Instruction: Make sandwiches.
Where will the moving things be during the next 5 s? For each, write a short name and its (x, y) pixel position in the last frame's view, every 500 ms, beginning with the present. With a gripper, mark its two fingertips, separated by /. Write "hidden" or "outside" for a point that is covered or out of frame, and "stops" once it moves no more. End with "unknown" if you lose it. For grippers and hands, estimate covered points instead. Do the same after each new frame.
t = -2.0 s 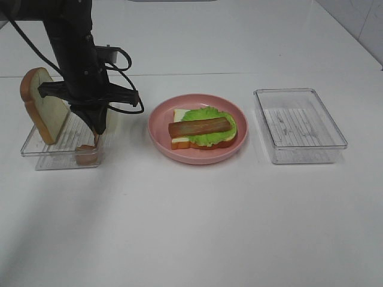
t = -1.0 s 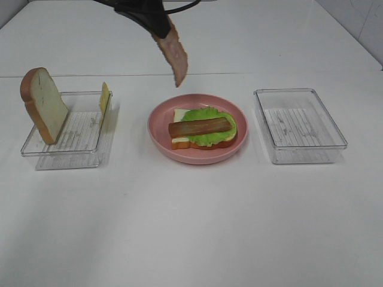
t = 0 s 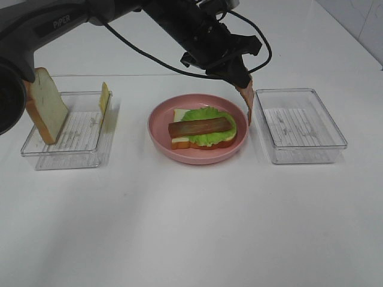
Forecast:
bacon strip: (247, 97) (241, 109) (224, 116) (209, 118) (201, 121) stops
black robot gripper: (243, 88)/(247, 85) (237, 99)/(241, 96) (208, 105)/(212, 104) (189, 108)/(193, 108) (160, 100)/(198, 110) (143, 64)/(195, 74) (79, 73)/(133, 76) (76, 91)/(126, 91) (86, 101)/(130, 101) (93, 105)/(127, 106) (100, 103)/(115, 106)

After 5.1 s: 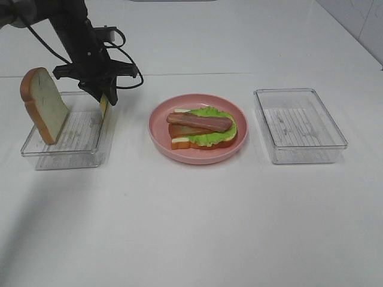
yellow cheese slice: (104, 100) (103, 96) (124, 66) (191, 71) (221, 101) (220, 112) (215, 118) (207, 121) stops
black robot gripper: (101, 102)/(113, 106) (103, 93)/(109, 97) (124, 60)/(128, 64) (189, 65)/(194, 68) (220, 95)/(225, 98) (217, 107)/(222, 109) (209, 112)/(214, 115) (192, 113)/(205, 117) (165, 91)/(194, 97) (129, 57)/(177, 65) (35, 48)/(91, 56)

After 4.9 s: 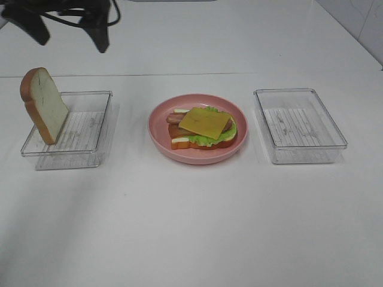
white bread slice: (44, 105) (44, 105) (44, 105) (44, 105) (45, 105) (45, 105) (31, 63) (79, 20) (199, 71) (209, 97) (208, 105)
black robot gripper: (44, 45)/(103, 53) (0, 63)/(42, 68) (14, 88)/(67, 88) (19, 90)/(60, 93) (24, 91)/(53, 97) (29, 93)/(47, 102) (14, 51)/(34, 60) (59, 6)/(75, 6) (184, 71)/(199, 67) (196, 92)/(211, 88) (194, 100)/(209, 97)

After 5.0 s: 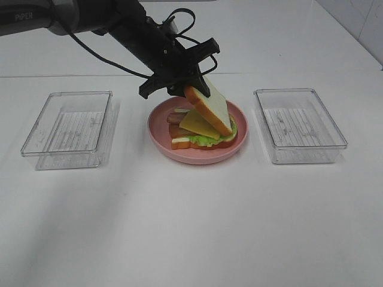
white bread slice: (208, 105) (203, 110) (198, 114) (194, 118) stops
black robot gripper: (194, 100)/(209, 97) (177, 106)/(208, 100) (160, 112)/(207, 103) (132, 88)/(184, 88) (30, 39)/(85, 38) (2, 46)/(15, 46) outside outside outside outside outside

